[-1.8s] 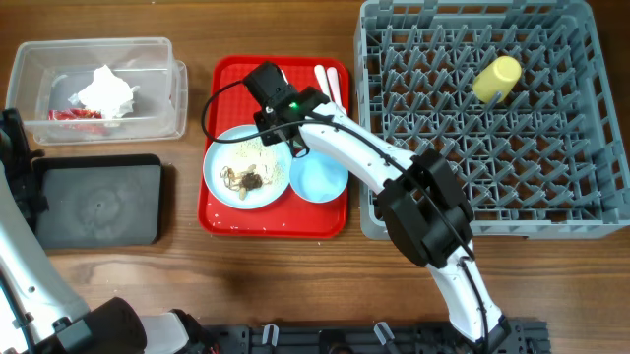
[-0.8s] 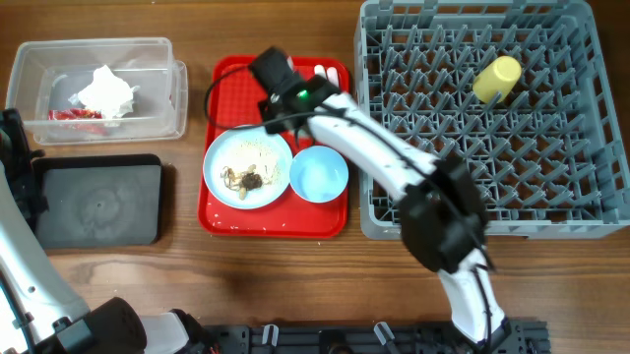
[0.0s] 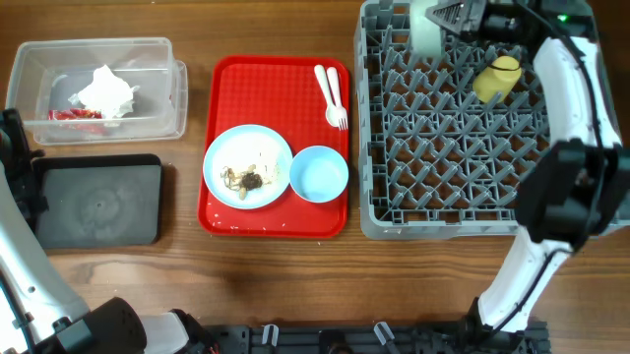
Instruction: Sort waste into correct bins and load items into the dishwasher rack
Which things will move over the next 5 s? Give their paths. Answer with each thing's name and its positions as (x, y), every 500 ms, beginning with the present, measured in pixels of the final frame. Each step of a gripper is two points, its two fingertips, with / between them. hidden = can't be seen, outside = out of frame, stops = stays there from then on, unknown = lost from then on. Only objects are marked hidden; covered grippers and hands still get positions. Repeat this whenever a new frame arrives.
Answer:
pale green bowl: (425, 27) (415, 41) (408, 54) (419, 60) (427, 67) stops
robot's right gripper: (425, 14)/(425, 14) (418, 17)/(418, 17) (412, 36)/(412, 36) (429, 32)/(431, 39) (485, 13)/(498, 27) (414, 47)/(415, 47) (439, 66)/(439, 66) (414, 39)/(418, 40) (270, 133)/(312, 112) (265, 190)/(298, 169) (282, 202)/(303, 188)

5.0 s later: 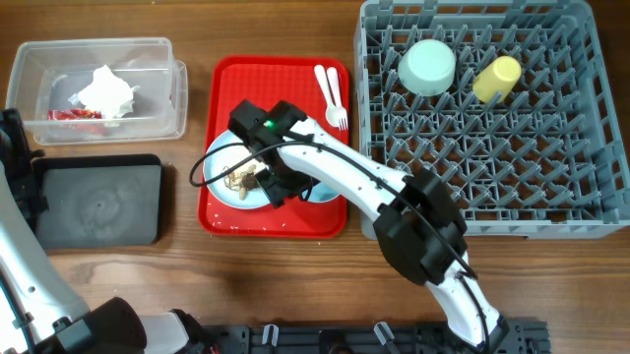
light blue bowl: (319, 174) (319, 174) (321, 177) (407, 96) (421, 82) (413, 93) (409, 105) (420, 102) (429, 128) stops
robot's right gripper: (282, 202)/(303, 188) (288, 201)/(299, 193) (298, 191)/(299, 191) (371, 88)/(371, 88) (416, 81)/(416, 81) (420, 91)/(420, 91) (418, 101)/(418, 101) (424, 108)/(425, 109) (477, 105)/(496, 124) (426, 89)/(457, 101) (344, 124)/(376, 127)

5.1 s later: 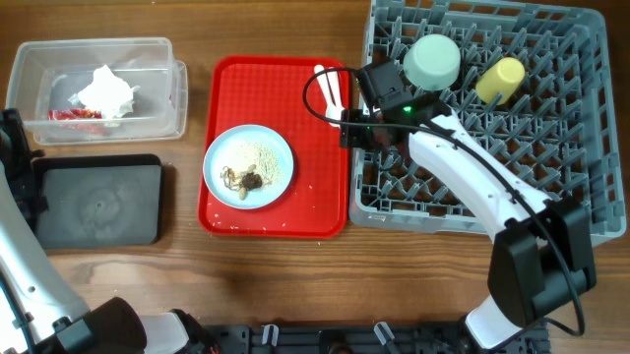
robot's right gripper: (344, 132)/(373, 134) (357, 144)/(373, 146) (360, 162)/(367, 163) (362, 172)/(371, 173) (349, 134)/(380, 136) (295, 53)/(343, 45) (295, 75)/(326, 69) (248, 100)/(287, 87) (248, 62)/(300, 47) (268, 86)/(297, 79) (291, 94)/(318, 87)

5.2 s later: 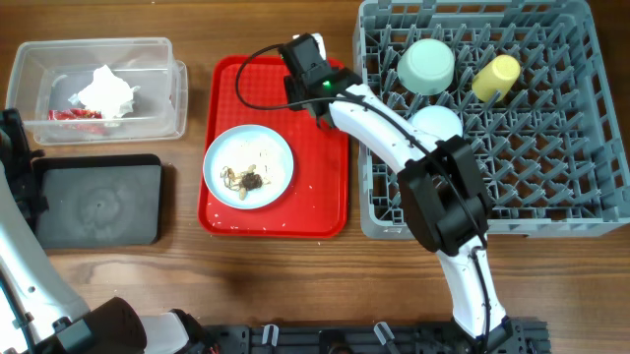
white plastic spoon: hidden hidden hidden (328, 96) (326, 98) (320, 101) (317, 96) (351, 58) (385, 66) (376, 92) (371, 101)
robot's right gripper: (297, 87)/(325, 81) (299, 98)/(325, 92) (305, 95)/(333, 88) (306, 96)/(332, 90) (306, 103)/(330, 97) (305, 108)/(315, 105) (305, 107)/(306, 107) (359, 38)/(361, 38) (378, 77)/(379, 77) (365, 86)/(394, 84) (320, 57)/(347, 55)

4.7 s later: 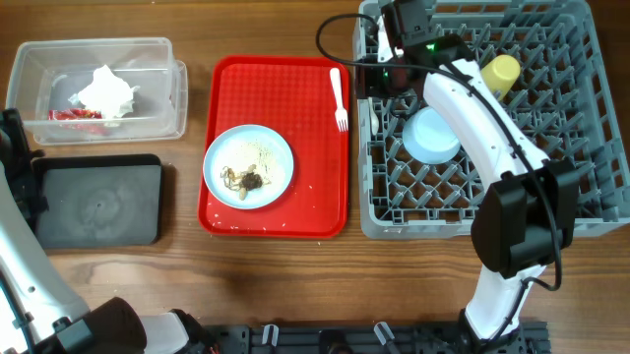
white plastic fork: (339, 99) (339, 99) (339, 99) hidden hidden (323, 106) (323, 106) (323, 110) stops
robot's right gripper: (355, 84)/(383, 83) (293, 64)/(325, 58) (300, 82)/(333, 76) (304, 97)/(334, 91) (309, 105)/(339, 98) (308, 114)/(337, 107) (310, 115)/(329, 111) (320, 116)/(326, 116) (333, 78)/(340, 78) (314, 56)/(324, 54) (311, 95)/(323, 93)

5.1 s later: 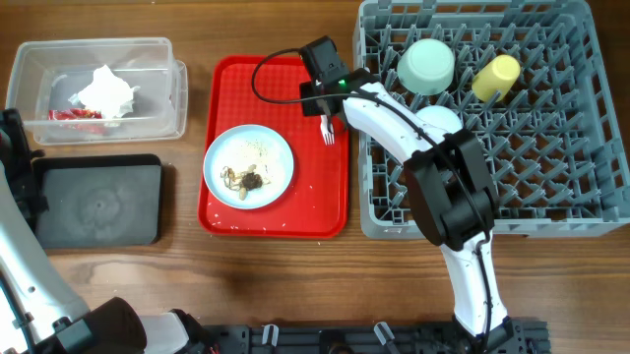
robot's right gripper: (313, 98)/(325, 96) (320, 108)/(325, 107) (324, 103)/(325, 102) (326, 57)/(337, 56) (294, 115)/(315, 112) (307, 137)/(327, 135) (310, 135)/(325, 133) (317, 138)/(326, 136) (321, 134)/(330, 133) (345, 71)/(356, 71) (400, 63)/(410, 63)

